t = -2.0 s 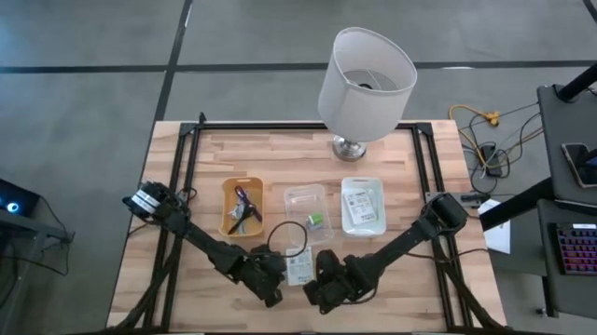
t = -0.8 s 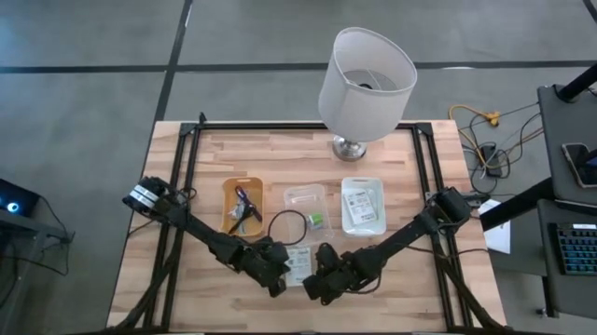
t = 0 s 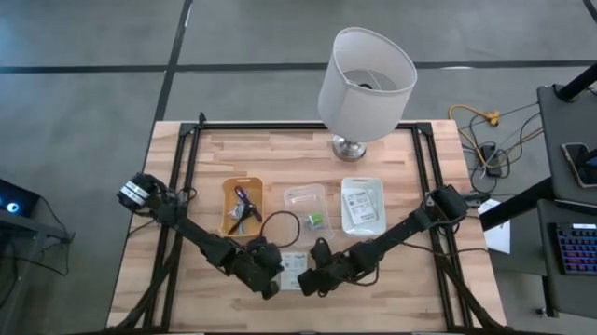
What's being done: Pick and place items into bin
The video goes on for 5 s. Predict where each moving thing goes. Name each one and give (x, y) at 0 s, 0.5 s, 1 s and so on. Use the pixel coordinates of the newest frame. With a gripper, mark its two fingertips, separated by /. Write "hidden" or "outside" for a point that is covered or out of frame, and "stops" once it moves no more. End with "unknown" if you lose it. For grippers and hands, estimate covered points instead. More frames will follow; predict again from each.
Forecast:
white labeled packet: (294, 271) (296, 271) (297, 270) (297, 270) (295, 275) (297, 276) (317, 257) (350, 227) (368, 209) (362, 208) (361, 207)
robot's left gripper: (284, 269)/(284, 269) (281, 271)/(281, 271) (283, 271)/(283, 271) (280, 270)/(280, 270) (280, 270)/(280, 270) (279, 276)/(279, 276) (282, 276)/(282, 276) (284, 278)/(284, 278) (286, 279)/(286, 279) (291, 279)/(292, 282) (301, 263)/(303, 270)
robot's right gripper: (303, 279)/(311, 274) (301, 275)/(308, 270) (303, 273)/(310, 269) (307, 271)/(311, 269) (308, 273)/(308, 273) (309, 272)/(309, 272) (311, 268)/(311, 268) (349, 238)/(349, 238) (379, 208)/(379, 208) (372, 203)/(373, 203) (355, 200)/(362, 196)

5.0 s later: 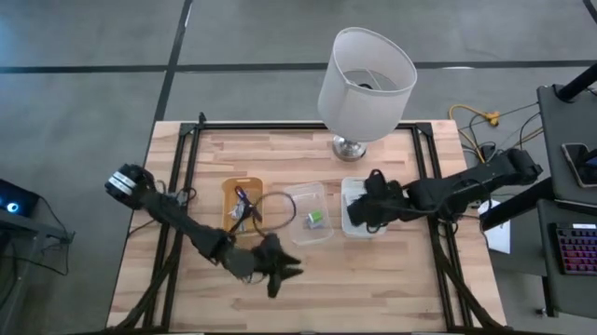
robot's left gripper: (301, 263)/(303, 270) (303, 192)/(302, 198) (265, 154)/(265, 160) (242, 157)/(243, 163) (226, 174)/(223, 181) (219, 186)/(215, 194) (227, 190)/(223, 197) stops
robot's right gripper: (355, 200)/(362, 196) (337, 202)/(339, 195) (368, 172)/(370, 169) (399, 167)/(400, 166) (406, 172)/(405, 169) (391, 187)/(390, 184) (384, 196)/(383, 193) (381, 197)/(381, 194) (382, 196)/(381, 193) (381, 191)/(381, 188) (380, 189)/(380, 186)

